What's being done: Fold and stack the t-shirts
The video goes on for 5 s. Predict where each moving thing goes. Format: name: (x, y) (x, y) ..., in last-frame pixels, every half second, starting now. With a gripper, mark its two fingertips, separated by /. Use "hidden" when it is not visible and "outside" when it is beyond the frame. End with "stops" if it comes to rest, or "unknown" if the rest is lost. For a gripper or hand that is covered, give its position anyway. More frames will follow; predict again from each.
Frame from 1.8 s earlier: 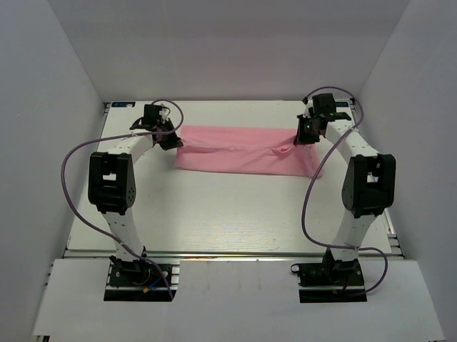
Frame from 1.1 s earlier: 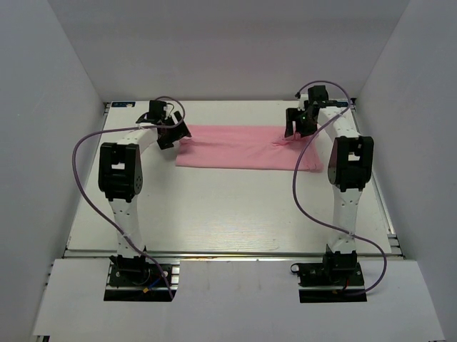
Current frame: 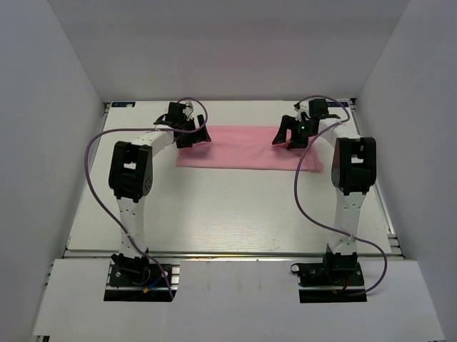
pink t-shirt: (247, 148) (245, 146) (241, 163) (239, 164) (241, 166) (246, 174) (248, 177) (249, 176) (251, 168) (253, 164) (253, 164)
robot's left gripper: (191, 144)/(209, 139) (188, 152)/(206, 147) (191, 189)/(212, 187) (192, 164)/(214, 167) (202, 187)/(207, 188) (234, 225)/(253, 236) (225, 195)/(248, 205) (180, 179)/(205, 177) (188, 181)/(211, 180) (201, 188)/(222, 191) (211, 209)/(231, 215)
robot's right gripper: (272, 142)/(287, 146) (263, 122)/(276, 128) (269, 118)/(285, 123) (271, 136)/(290, 139) (269, 138)/(287, 141) (258, 125)/(275, 129) (254, 128)/(273, 128) (248, 154)/(268, 153) (245, 144)/(263, 143) (248, 153)/(267, 151) (266, 201)/(284, 201)

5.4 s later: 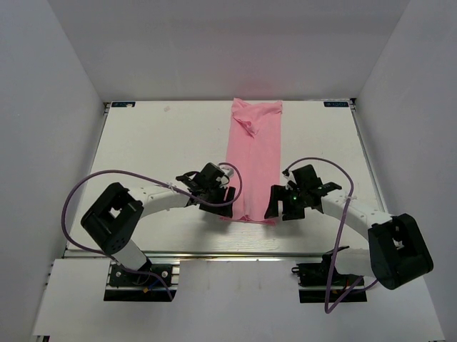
pink t-shirt: (253, 164) (253, 164) (252, 166) (252, 155) (252, 146) (251, 141) (251, 140) (252, 138) stops
robot's left gripper: (216, 211)/(232, 216) (224, 216)/(229, 218) (227, 220)/(227, 220) (234, 180)/(234, 180) (233, 154)/(233, 154) (227, 142)/(227, 142) (231, 139)/(231, 139) (219, 137)/(236, 134) (215, 138)/(234, 136) (230, 142)/(247, 141) (230, 141)/(247, 139)
robot's right gripper: (265, 217)/(282, 218) (272, 221)/(273, 221) (273, 216)/(273, 216) (273, 183)/(273, 183) (274, 158)/(274, 158) (273, 143)/(273, 143) (274, 140)/(274, 140) (270, 136)/(280, 137) (268, 128)/(282, 130) (252, 147)/(263, 150) (256, 160)/(267, 165)

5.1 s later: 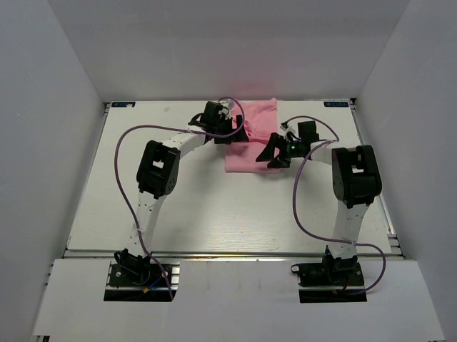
pink t-shirt: (253, 137) (253, 137) (253, 137) (253, 138) (253, 139) (253, 139) (253, 139) (253, 140) (255, 155) (256, 172) (251, 167)
robot's left gripper: (230, 141)/(247, 139) (233, 136)/(250, 134) (234, 139)/(251, 139) (235, 160)/(251, 161) (231, 156)/(248, 158) (217, 156)/(237, 158) (221, 172)/(238, 173) (232, 175)/(232, 175) (232, 186)/(232, 186) (234, 184)/(234, 184) (226, 163)/(226, 163)
robot's right gripper: (257, 160)/(268, 165) (259, 153)/(270, 156) (257, 138)/(267, 140) (254, 136)/(265, 138) (257, 121)/(270, 123) (273, 154)/(290, 159) (273, 168)/(289, 173) (276, 171)/(279, 172) (283, 181)/(283, 181) (291, 177)/(291, 177) (278, 160)/(278, 160)

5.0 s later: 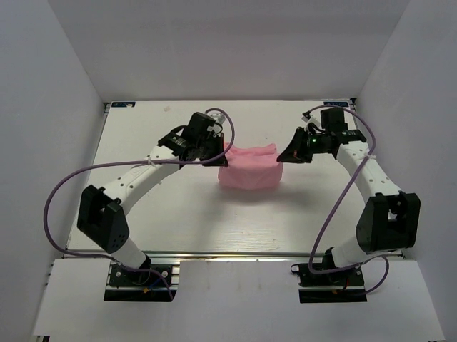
pink t-shirt: (251, 167) (251, 158) (252, 149) (253, 142) (256, 140) (256, 147) (259, 169) (262, 185) (262, 184) (262, 182) (263, 173)
robot's left gripper: (226, 163)/(226, 163) (222, 141)/(222, 141) (228, 130)/(228, 130) (231, 117)/(238, 116) (224, 115)/(242, 114) (233, 138)/(248, 139) (229, 167)/(245, 168) (220, 168)/(239, 170) (231, 160)/(245, 163) (242, 159)/(242, 159) (239, 148)/(239, 148)
robot's right gripper: (278, 160)/(278, 160) (275, 150)/(275, 150) (277, 137)/(277, 137) (279, 123)/(281, 125) (285, 99)/(297, 106) (262, 131)/(274, 136) (261, 157)/(273, 163) (267, 175)/(282, 180) (286, 168)/(302, 175) (289, 171)/(289, 171) (292, 155)/(292, 155)

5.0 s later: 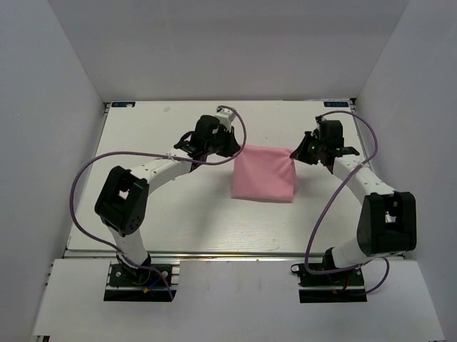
pink t-shirt: (264, 173) (263, 170) (261, 168) (261, 168) (250, 165) (217, 157) (175, 136) (145, 125) (134, 122) stops
robot's left gripper: (239, 148)/(239, 148) (237, 149)/(237, 149) (225, 139)/(246, 140) (226, 155)/(246, 158) (241, 162)/(241, 162) (205, 152)/(205, 152) (150, 122)/(150, 122) (114, 113)/(114, 113) (105, 107)/(116, 108) (97, 115)/(119, 113) (149, 145)/(171, 141)
robot's right gripper: (292, 155)/(292, 155) (287, 155)/(287, 155) (281, 138)/(298, 145) (287, 146)/(305, 153) (288, 147)/(306, 154) (288, 148)/(306, 155) (289, 146)/(307, 152) (282, 140)/(299, 147) (280, 139)/(296, 146) (279, 139)/(295, 146) (288, 139)/(306, 144)

